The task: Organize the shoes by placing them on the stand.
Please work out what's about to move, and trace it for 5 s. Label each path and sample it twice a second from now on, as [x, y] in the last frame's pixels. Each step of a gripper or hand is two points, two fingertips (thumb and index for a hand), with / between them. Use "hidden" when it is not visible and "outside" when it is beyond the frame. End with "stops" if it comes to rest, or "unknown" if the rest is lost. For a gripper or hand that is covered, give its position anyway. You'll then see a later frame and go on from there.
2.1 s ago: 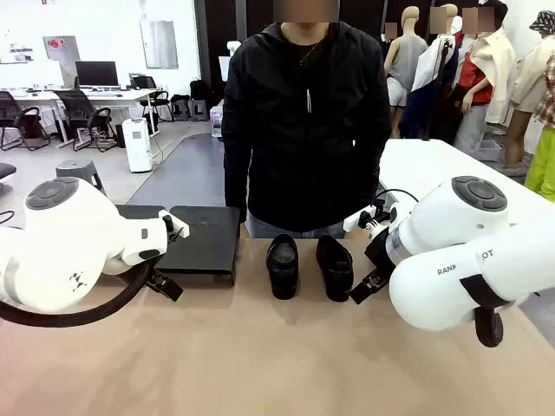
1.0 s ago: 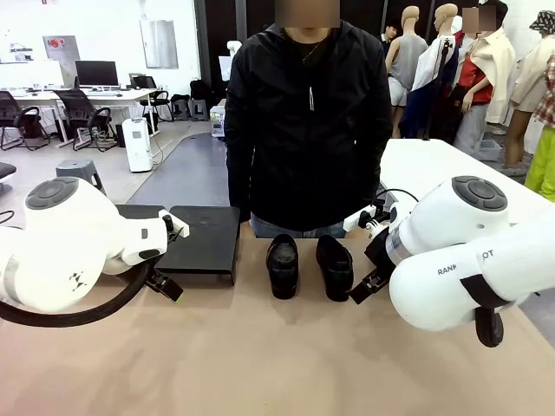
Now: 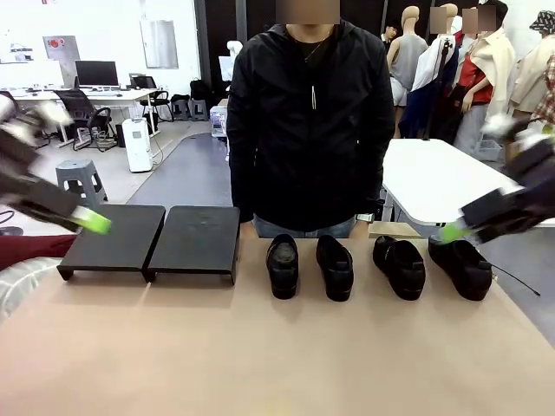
black leather shoe: [283, 266] [283, 266] [283, 266] [283, 266] [284, 263] [283, 220] [281, 186] [280, 186] [284, 187] [290, 183] [295, 181]
red-brown shoe brush: hidden hidden hidden hidden hidden hidden hidden hidden [258, 191] [284, 159] [288, 158]
hand on the left: [258, 245]/[251, 256] [258, 244]/[251, 255] [253, 244]/[248, 254] [252, 243]/[247, 253] [249, 242]/[244, 252] [246, 239]/[239, 250] [243, 238]/[233, 249] [245, 224]/[238, 235] [260, 185]/[261, 196] [291, 155]/[302, 156] [296, 153]/[307, 155]
hand on the right: [349, 241]/[355, 253] [348, 239]/[354, 251] [323, 221]/[321, 229] [290, 231]/[297, 255] [291, 248]/[300, 271] [291, 206]/[300, 232] [289, 174]/[296, 203] [290, 173]/[297, 203] [294, 174]/[301, 205] [301, 172]/[306, 204] [306, 171]/[312, 202]
robot's left gripper: [110, 231]/[90, 231] outside outside stops
robot's right gripper: [472, 243]/[440, 239] outside outside outside outside outside/[513, 205] [495, 200]/[453, 202] [492, 205]/[451, 206] [451, 233]/[418, 229] [436, 257]/[405, 253] [434, 265]/[403, 260]

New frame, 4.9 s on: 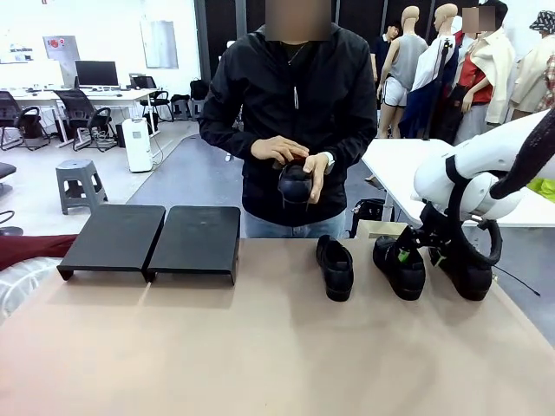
black leather shoe: [296, 181] [295, 181] [292, 183] [291, 181] [291, 177] [290, 178] [285, 233] [284, 260] [284, 266] stops
black leather shoe: [400, 267] [400, 267] [400, 267] [423, 263] [480, 252] [490, 254] [424, 249] [497, 271] [482, 290] [384, 302] [286, 314]
red-brown shoe brush: [289, 159] [285, 157] [274, 158] [246, 187] hidden hidden hidden hidden hidden hidden hidden
hand on the left: [297, 153]/[308, 155] [293, 150]/[302, 154] [282, 150]/[284, 158] [250, 180]/[250, 192] outside outside outside outside outside outside outside
hand on the right: [306, 171]/[312, 202] [306, 170]/[312, 201] [304, 170]/[310, 201] [302, 166]/[309, 198] [303, 162]/[308, 196] [301, 163]/[306, 196] [295, 218]/[303, 246] [293, 248]/[301, 273] outside outside outside
robot's right gripper: [434, 264]/[403, 259] [429, 268]/[409, 265] [420, 264]/[417, 264] [429, 250]/[428, 250] [517, 239]/[515, 239] [523, 251]/[521, 250] [450, 244]/[448, 244] [525, 261]/[523, 261] outside [452, 269]/[450, 268] [305, 305]/[304, 305]

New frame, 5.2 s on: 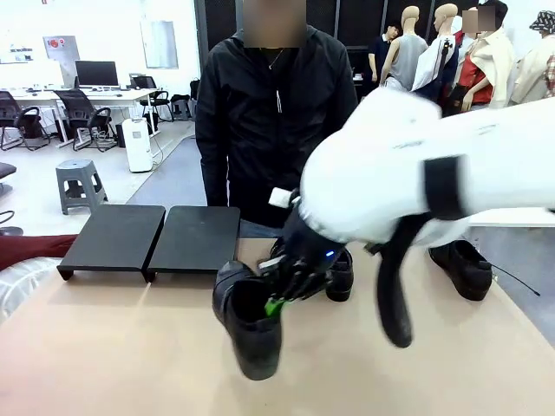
black leather shoe: [335, 268] hidden hidden hidden hidden hidden hidden [311, 168] [316, 174] [321, 176] [332, 168]
black leather shoe: [247, 319] [240, 335] [239, 344] stops
red-brown shoe brush: hidden hidden hidden hidden hidden hidden hidden hidden hidden [272, 207] [307, 134]
hand on the left: outside outside [248, 240]/[242, 251] [249, 240]/[243, 251] [249, 240]/[243, 251] outside outside outside outside [277, 201]/[275, 216] [320, 120]/[319, 130]
hand on the right: outside [343, 221]/[348, 238] outside outside outside outside outside [320, 149]/[327, 180] [323, 154]/[333, 184] [329, 156]/[340, 186] [343, 147]/[351, 179]
robot's right gripper: [272, 314]/[270, 314] [252, 346]/[250, 345] [256, 336]/[246, 334] [265, 326]/[234, 318] [290, 304]/[246, 298] [263, 323]/[215, 323] [289, 307]/[240, 309] [517, 284]/[461, 269] outside/[531, 220] outside/[523, 213] outside/[524, 214]

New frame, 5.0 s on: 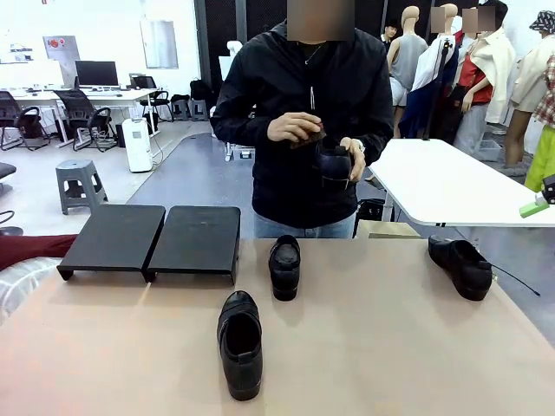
black leather shoe: [332, 168] [336, 166] [338, 168] [336, 169] [336, 171] [332, 170] [322, 168] [317, 166] [319, 164] [321, 162] [326, 163]
black leather shoe: [240, 345] [240, 345] [240, 345] [240, 345] [240, 345] [240, 345] [240, 345] [238, 346] [232, 347] [226, 349] [194, 322]
red-brown shoe brush: [307, 134] [320, 138] [324, 140] [324, 140] [323, 141] [321, 141] [311, 140] [306, 139] [310, 137] [314, 136] [319, 135]
hand on the left: [320, 120]/[319, 130] [336, 127]/[336, 135] [341, 129]/[341, 138] [342, 131]/[340, 140] [340, 132]/[338, 141] [329, 135]/[324, 142] [317, 134]/[312, 141] [312, 132]/[308, 139] [317, 131]/[313, 137] [322, 129]/[319, 136] [326, 130]/[322, 137]
hand on the right: [343, 147]/[351, 179] [348, 148]/[355, 180] [350, 150]/[356, 182] [349, 150]/[355, 182] [348, 151]/[355, 183] [344, 152]/[351, 183] [334, 150]/[341, 181] [328, 148]/[335, 179] [330, 147]/[336, 178] [332, 145]/[338, 176] [336, 146]/[343, 178]
robot's left gripper: outside [53, 230]/[32, 236] [258, 284]/[209, 293] [275, 280]/[226, 291] [277, 292]/[231, 302] [288, 314]/[244, 322] [287, 339]/[245, 348] [281, 343]/[251, 349] [269, 347]/[259, 349] [259, 348]/[256, 348] [202, 333]/[199, 332]

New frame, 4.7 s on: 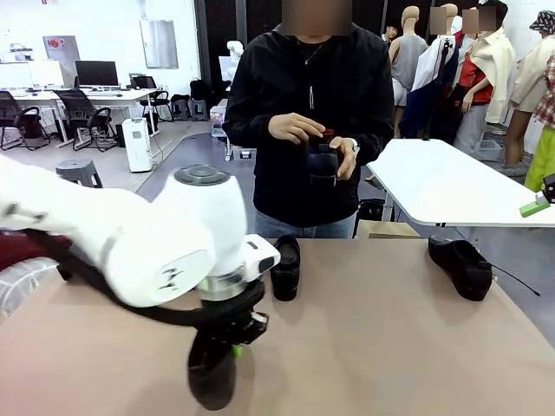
black leather shoe: [215, 348] [180, 305] [179, 317] [159, 249] [173, 216] [174, 226] [174, 235] stops
hand on the right: [332, 146]/[339, 177] [339, 147]/[346, 178] [342, 147]/[348, 178] [341, 146]/[347, 178] [339, 147]/[345, 179] [336, 147]/[342, 179] [340, 146]/[347, 177] [343, 147]/[349, 179] stops
robot's left gripper: [237, 351]/[234, 350] [193, 305]/[190, 304] [200, 331]/[197, 331] [168, 256]/[165, 256] [189, 213]/[187, 212] [184, 225]/[182, 225] [184, 235]/[181, 235] [194, 221]/[175, 219] [186, 235]/[146, 233] [130, 275]/[96, 273] [96, 249]/[77, 255]

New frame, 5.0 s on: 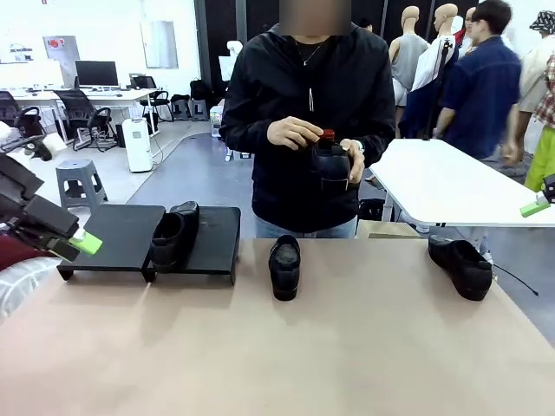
black leather shoe: [331, 166] [330, 166] [326, 161] [326, 161] [330, 162] [330, 161] [330, 160] [330, 161] [328, 162] [324, 161] [322, 159]
red-brown shoe brush: [317, 136] [315, 136] [314, 134] [313, 134] [314, 134] [316, 133] [315, 133] [313, 133] [310, 133] [299, 130] [280, 118]
hand on the left: [323, 133]/[317, 140] [321, 133]/[316, 139] [317, 129]/[312, 136] [317, 129]/[312, 137] [319, 128]/[316, 136] [320, 129]/[315, 136] [319, 129]/[314, 137] [317, 129]/[314, 137] [313, 130]/[311, 139] [300, 127]/[302, 136] [271, 114]/[290, 120]
hand on the right: [343, 147]/[350, 180] [342, 146]/[349, 179] [339, 143]/[346, 175] [338, 143]/[345, 175] [343, 143]/[349, 174] [343, 141]/[349, 173] [343, 141]/[350, 172] [343, 142]/[350, 173] [339, 143]/[348, 175] [334, 140]/[346, 173] [330, 139]/[343, 172]
robot's right gripper: outside/[525, 214] outside/[525, 214] outside/[526, 213] [505, 240]/[459, 223] [481, 257]/[439, 245] [483, 252]/[443, 241] [467, 249]/[431, 243] [462, 260]/[427, 254] [459, 263]/[431, 258] [451, 263]/[439, 262] [451, 261]/[449, 261]

